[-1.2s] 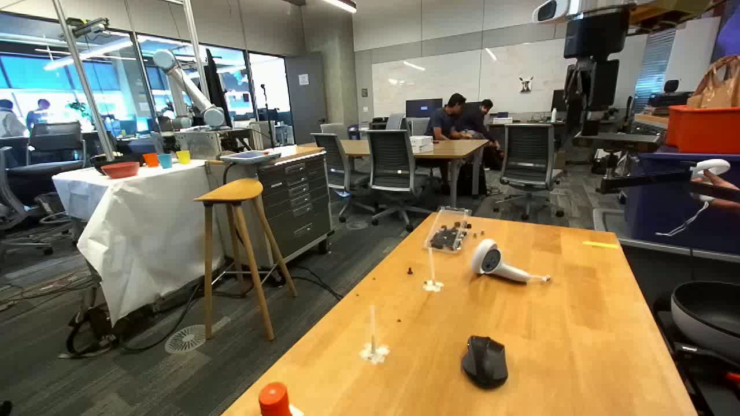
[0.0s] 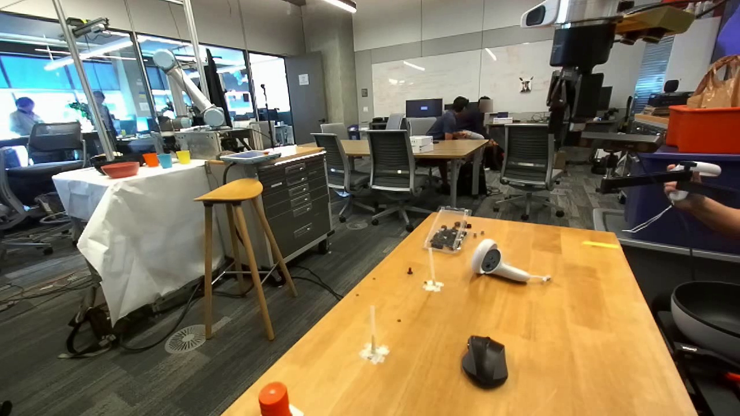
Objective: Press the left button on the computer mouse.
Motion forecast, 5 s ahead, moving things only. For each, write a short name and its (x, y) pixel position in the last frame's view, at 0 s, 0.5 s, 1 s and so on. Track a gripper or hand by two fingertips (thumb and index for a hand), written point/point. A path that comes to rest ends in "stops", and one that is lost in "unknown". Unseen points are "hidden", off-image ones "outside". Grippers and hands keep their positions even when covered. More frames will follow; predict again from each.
human hand: (680, 168)/(667, 170) (670, 196)/(658, 202) (674, 214)/(660, 217) (675, 236)/(661, 237) (666, 251)/(654, 255) (672, 256)/(658, 261) (678, 235)/(663, 241) (682, 203)/(664, 211) (679, 190)/(662, 192) (678, 180)/(660, 182) (678, 169)/(656, 172)
gripper: (555, 133)/(571, 146) (505, 177)/(518, 198) (488, 232)/(495, 250) (493, 285)/(494, 287) (486, 315)/(486, 315) (472, 329)/(472, 329) (470, 332)/(470, 333) (464, 311)/(463, 311) (483, 259)/(483, 259) (504, 235)/(504, 235) (511, 218)/(515, 227)

